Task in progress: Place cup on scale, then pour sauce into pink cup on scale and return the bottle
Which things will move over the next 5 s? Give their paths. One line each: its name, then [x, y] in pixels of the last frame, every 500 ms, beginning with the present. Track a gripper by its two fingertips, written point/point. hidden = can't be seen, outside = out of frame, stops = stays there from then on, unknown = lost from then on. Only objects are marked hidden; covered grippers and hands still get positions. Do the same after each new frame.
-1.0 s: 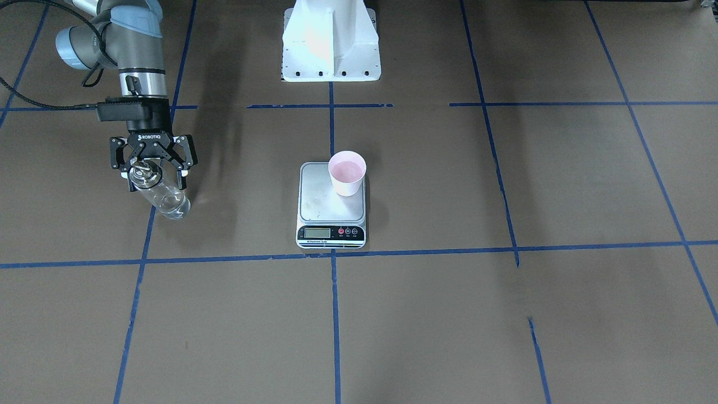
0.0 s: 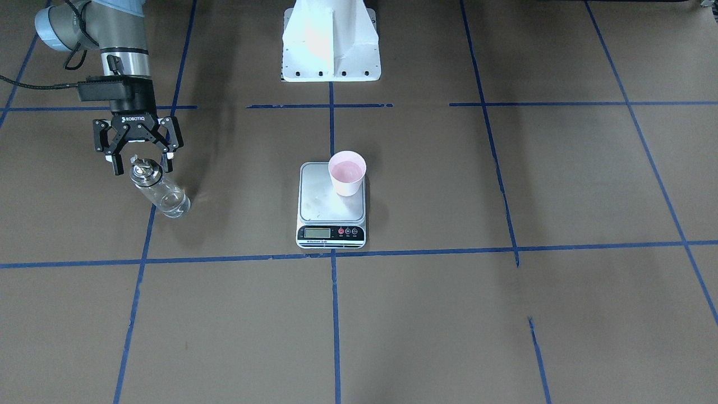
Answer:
robot's right gripper: [166, 172]/[121, 174] [169, 169]/[124, 172] [169, 161]/[124, 165] [159, 150]/[111, 154] [160, 143]/[108, 148] [127, 156]/[76, 163] [18, 165]/outside outside outside outside outside

